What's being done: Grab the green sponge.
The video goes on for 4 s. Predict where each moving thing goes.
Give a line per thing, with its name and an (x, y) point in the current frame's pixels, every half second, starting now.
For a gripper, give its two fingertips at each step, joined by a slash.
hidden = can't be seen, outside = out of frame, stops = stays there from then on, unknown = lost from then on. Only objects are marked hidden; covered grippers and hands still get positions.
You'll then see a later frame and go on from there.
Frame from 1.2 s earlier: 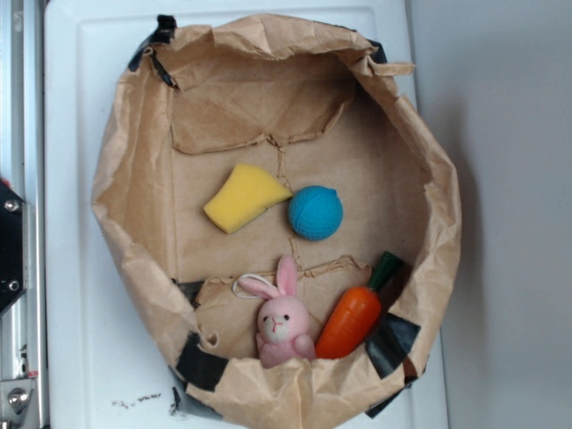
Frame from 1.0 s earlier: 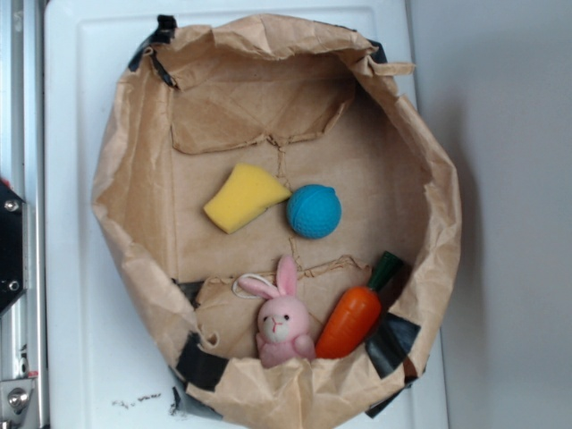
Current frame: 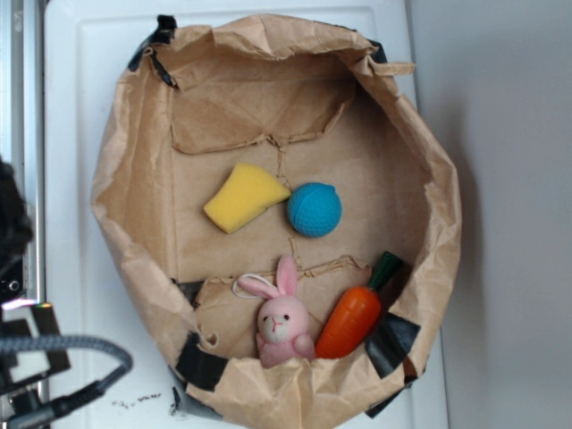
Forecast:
yellow and green sponge: (245, 197) (245, 197) (245, 197) (247, 197) (249, 198) hidden (249, 192) (248, 198) (244, 214)
robot's right gripper: outside/(35, 337) (103, 225)/(154, 335) (193, 216)/(245, 295) (235, 214)/(282, 276) (240, 206)/(281, 270) (216, 200)/(262, 267) (228, 171)/(273, 235) (257, 177)/(292, 224) (235, 213)/(267, 261)

